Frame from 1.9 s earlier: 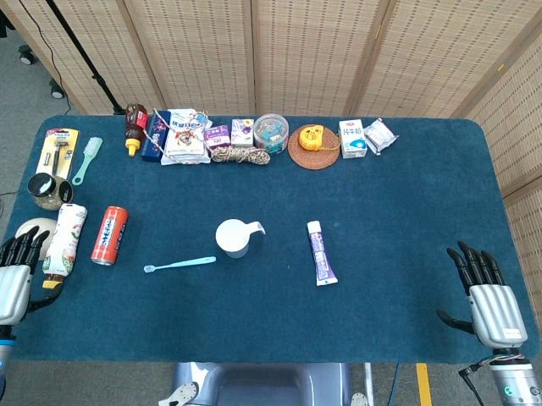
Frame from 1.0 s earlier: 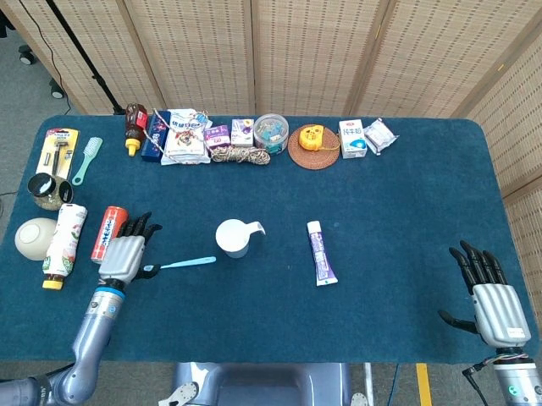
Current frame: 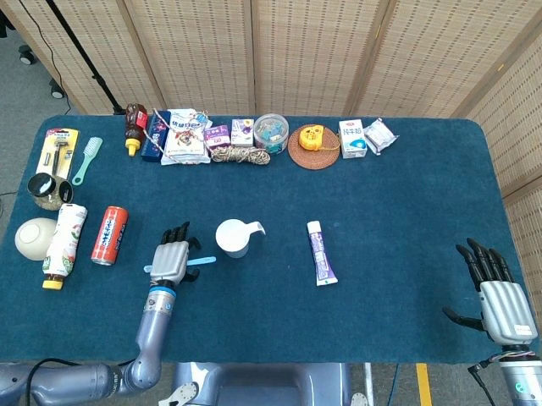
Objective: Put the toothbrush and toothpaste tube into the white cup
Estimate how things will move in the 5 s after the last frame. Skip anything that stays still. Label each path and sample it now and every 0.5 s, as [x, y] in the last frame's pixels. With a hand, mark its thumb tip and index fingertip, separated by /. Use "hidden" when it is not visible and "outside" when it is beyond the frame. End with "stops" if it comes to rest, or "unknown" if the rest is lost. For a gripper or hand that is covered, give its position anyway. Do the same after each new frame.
light blue toothbrush: [180, 264] [180, 264] [180, 264] [180, 264] [180, 264] [180, 264] [180, 264] [180, 264] [177, 261] [173, 255] [169, 248]
left robot hand: [197, 270]/[200, 248] [198, 266]/[201, 250] [198, 264]/[202, 253] [198, 264]/[200, 254] [202, 265]/[203, 255] [203, 266]/[205, 256] [203, 265]/[205, 256] [201, 264]/[202, 256] [197, 261]/[199, 254] [191, 255]/[194, 248] [184, 247]/[186, 239]
right robot hand: [443, 309]/[456, 246] [444, 309]/[457, 246] [444, 309]/[457, 245] [443, 309]/[456, 245] [442, 308]/[455, 245] [440, 307]/[453, 244] [439, 307]/[451, 244] [438, 308]/[449, 244] [437, 308]/[447, 245] [435, 309]/[444, 246] [433, 310]/[441, 247]

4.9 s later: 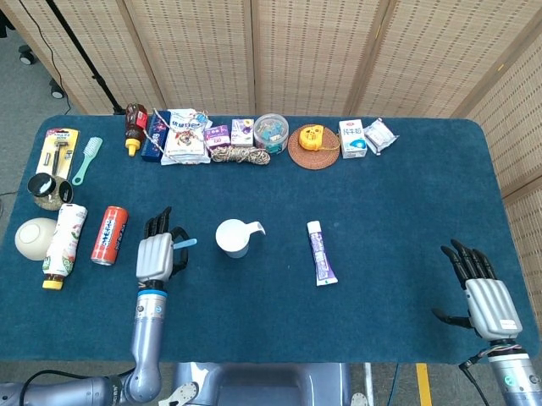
light blue toothbrush: [169, 249] [172, 243] [178, 232] [201, 221] [227, 222] [231, 227] [227, 232] [222, 232] stops
left robot hand: [185, 249]/[187, 240] [180, 242]/[183, 233] [179, 233]/[183, 223] [198, 224]/[204, 213] [223, 225]/[229, 214] [229, 230]/[234, 220] [229, 234]/[227, 202] [195, 231]/[185, 179] [104, 235]/[90, 180] [42, 259]/[25, 206] [25, 276]/[8, 222]
right robot hand: [433, 310]/[441, 247] [433, 310]/[441, 247] [433, 310]/[442, 247] [434, 310]/[444, 246] [436, 309]/[447, 245] [437, 308]/[448, 245] [437, 308]/[447, 245] [431, 307]/[438, 244] [408, 288]/[410, 226] [373, 278]/[375, 217] [322, 271]/[327, 214]

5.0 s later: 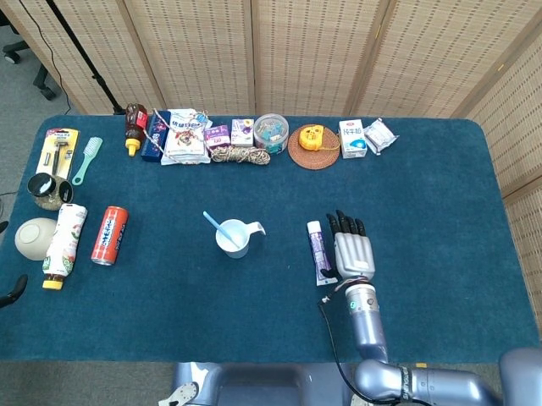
purple toothpaste tube: [320, 254] [320, 254] [323, 253] [325, 253] [325, 253] [325, 254] [323, 257] [326, 239] [290, 218] [245, 213] [232, 218]
left robot hand: [25, 276]/[8, 222] [28, 275]/[11, 223] [34, 277]/[20, 225] [39, 279]/[27, 226] [42, 279]/[31, 227] [44, 278]/[33, 228] [45, 278]/[35, 228] [46, 280]/[36, 228] [48, 281]/[40, 228] stops
right robot hand: [322, 271]/[327, 214] [315, 269]/[321, 216] [340, 262]/[340, 213] [349, 262]/[342, 219] [330, 272]/[318, 235] [313, 273]/[302, 247] [305, 267]/[297, 250] [311, 243]/[307, 225] [277, 223]/[274, 201] [231, 217]/[229, 195] [219, 222]/[218, 201]

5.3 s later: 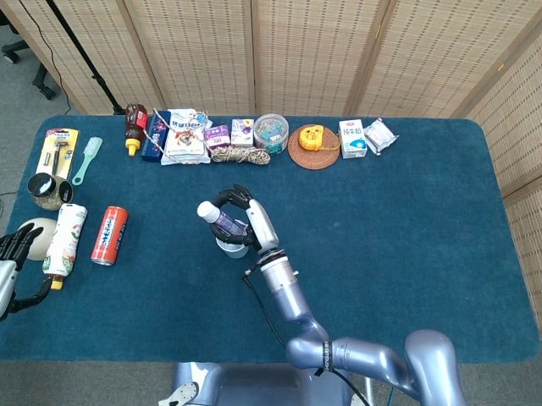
light blue toothbrush: [222, 231] [222, 231] [222, 231] [223, 230] [226, 234] [228, 251] [221, 234] [221, 235] [225, 239] stops
purple toothpaste tube: [224, 222] [222, 219] [222, 219] [228, 217] [228, 226] [226, 232] [225, 232] [227, 231] [227, 237] stops
left robot hand: [51, 277]/[43, 228] [49, 278]/[42, 228] [51, 277]/[43, 228] [51, 277]/[44, 228] [52, 281]/[46, 230] [52, 282]/[47, 230] [52, 282]/[48, 230] [53, 282]/[48, 230] [53, 283]/[49, 231] [52, 286]/[47, 233] [42, 292]/[32, 241]
right robot hand: [212, 225]/[212, 204] [210, 222]/[212, 202] [211, 221]/[213, 201] [219, 217]/[224, 197] [219, 229]/[223, 208] [216, 235]/[217, 215] [216, 234]/[214, 211] [222, 229]/[215, 200] [230, 226]/[221, 196] [256, 215]/[248, 171] [377, 251]/[372, 190]

